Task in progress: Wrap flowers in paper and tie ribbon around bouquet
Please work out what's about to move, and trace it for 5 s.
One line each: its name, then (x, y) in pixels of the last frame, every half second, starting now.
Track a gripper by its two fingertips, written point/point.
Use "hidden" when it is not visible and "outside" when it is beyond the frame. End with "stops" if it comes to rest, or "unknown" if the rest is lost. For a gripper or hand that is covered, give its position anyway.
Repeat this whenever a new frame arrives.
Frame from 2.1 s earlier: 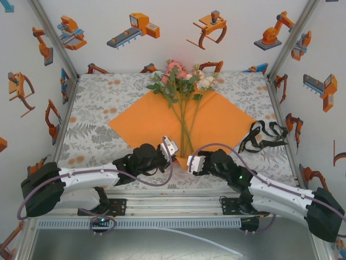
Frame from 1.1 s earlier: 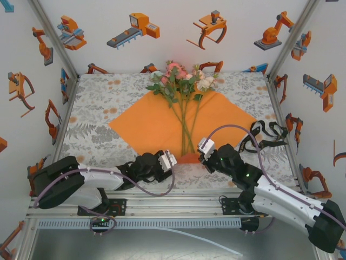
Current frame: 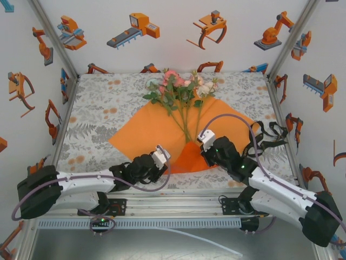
robot's left gripper: (162, 158)/(168, 165) (168, 153)/(177, 163) (171, 149)/(177, 154) (184, 135)/(192, 144) (194, 151)/(201, 159) (190, 147)/(197, 154) (179, 146)/(186, 152) (169, 136)/(180, 140) (97, 130)/(106, 121) (102, 134)/(107, 129) (108, 131)/(110, 128)
robot's right gripper: (199, 147)/(199, 147) (205, 141)/(205, 141) (205, 134)/(205, 134) (201, 130)/(210, 128) (210, 131)/(222, 131) (213, 143)/(223, 146) (221, 145)/(230, 149) (209, 135)/(219, 137) (186, 131)/(196, 129) stops

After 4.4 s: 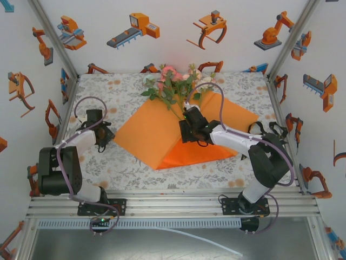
orange wrapping paper: (186, 129) (186, 129) (189, 129) (195, 128) (197, 128) (196, 127) (196, 128) (196, 128) (196, 128) (196, 128) (200, 128)
robot's left gripper: (101, 136)/(106, 132) (106, 131)/(110, 128) (120, 118)/(120, 118) (137, 102)/(137, 102) (143, 96)/(143, 96) (137, 97)/(137, 97) (137, 98)/(137, 98) (137, 100)/(137, 100) (138, 99)/(138, 99) (138, 100)/(138, 100) (150, 91)/(150, 91)
robot's right gripper: (184, 130)/(194, 128) (184, 130)/(194, 129) (184, 130)/(194, 129) (176, 138)/(182, 137) (169, 146)/(174, 144) (170, 141)/(177, 139) (171, 155)/(171, 155) (163, 153)/(163, 153) (165, 149)/(166, 148) (167, 156)/(168, 155) (169, 148)/(179, 143)

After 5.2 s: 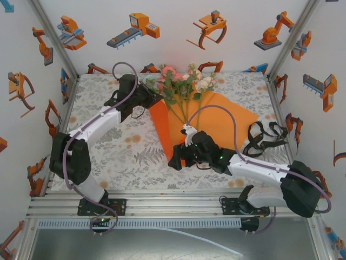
orange wrapping paper: (200, 128) (201, 127) (202, 126) (204, 126) (205, 126) (203, 126) (197, 126) (192, 126) stops
robot's left gripper: (156, 91)/(156, 91) (166, 91)/(168, 89) (149, 96)/(153, 94) (163, 116)/(166, 114) (165, 104)/(170, 102) (190, 130)/(191, 129) (186, 136)/(187, 136) (170, 136)/(172, 136) (168, 121)/(172, 120) (161, 130)/(165, 130) (164, 135)/(168, 134)
robot's right gripper: (169, 154)/(180, 149) (176, 152)/(176, 152) (175, 154)/(182, 154) (182, 146)/(189, 146) (194, 129)/(203, 130) (224, 133)/(227, 135) (216, 135)/(220, 138) (206, 134)/(218, 139) (212, 148)/(227, 154) (213, 147)/(222, 152) (217, 147)/(217, 147)

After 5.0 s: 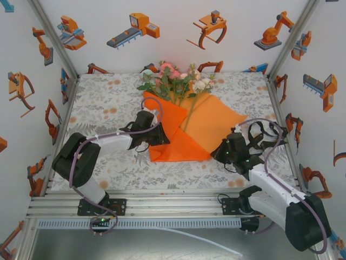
orange wrapping paper: (191, 127) (179, 120) (172, 122) (170, 124) stops
robot's left gripper: (164, 135)/(168, 134) (166, 138)/(169, 138) (163, 138)/(168, 137) (149, 127)/(153, 125) (155, 131)/(160, 128) (158, 132)/(158, 132) (155, 132)/(155, 132) (150, 126)/(152, 124) (169, 139)/(170, 138) (167, 146)/(167, 146) (163, 147)/(164, 147)
robot's right gripper: (217, 147)/(217, 147) (190, 127)/(190, 127) (169, 132)/(169, 132) (167, 139)/(167, 139) (162, 142)/(163, 142) (165, 136)/(169, 137) (173, 138)/(176, 138) (174, 144)/(177, 145) (173, 142)/(176, 143) (186, 128)/(190, 130) (198, 107)/(202, 109)

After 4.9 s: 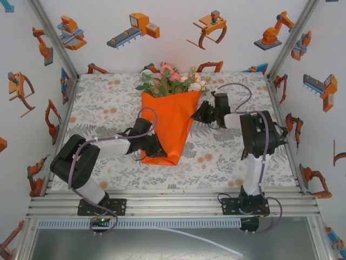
robot's left gripper: (164, 148)/(165, 147) (165, 136)/(167, 135) (169, 131)/(171, 130) (168, 138)/(170, 138) (169, 137)/(171, 137) (162, 144)/(163, 143) (158, 148)/(160, 147) (155, 149)/(157, 149) (153, 134)/(157, 133) (149, 127)/(157, 128) (156, 130)/(164, 133)
robot's right gripper: (196, 109)/(199, 112) (204, 102)/(208, 104) (189, 126)/(193, 127) (165, 143)/(168, 144) (170, 142)/(173, 143) (174, 125)/(177, 126) (190, 119)/(192, 121) (199, 97)/(201, 99) (207, 89)/(211, 92) (244, 107)/(254, 113) (252, 122)/(261, 127)

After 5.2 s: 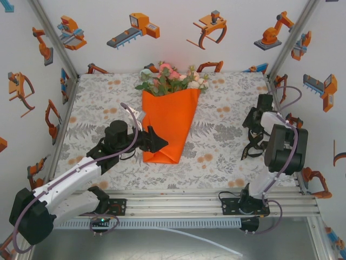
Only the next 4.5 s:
black ribbon: (265, 139) (238, 133) (215, 127) (205, 125) (195, 126) (185, 131) (175, 136) (167, 162) (164, 165) (164, 165)
robot's left gripper: (156, 130)/(164, 133) (154, 127)/(164, 131) (161, 122)/(171, 128) (172, 114)/(173, 114) (123, 102)/(123, 102) (119, 111)/(119, 111) (58, 115)/(58, 115) (46, 139)/(46, 139) (60, 147)/(61, 139) (99, 110)/(111, 100)
robot's right gripper: (250, 120)/(257, 124) (229, 95)/(229, 95) (174, 99)/(174, 99) (174, 97)/(174, 97) (243, 116)/(253, 122) (236, 134)/(242, 137) (294, 114)/(294, 114) (326, 136)/(326, 136) (296, 130)/(301, 144) (250, 97)/(261, 108)

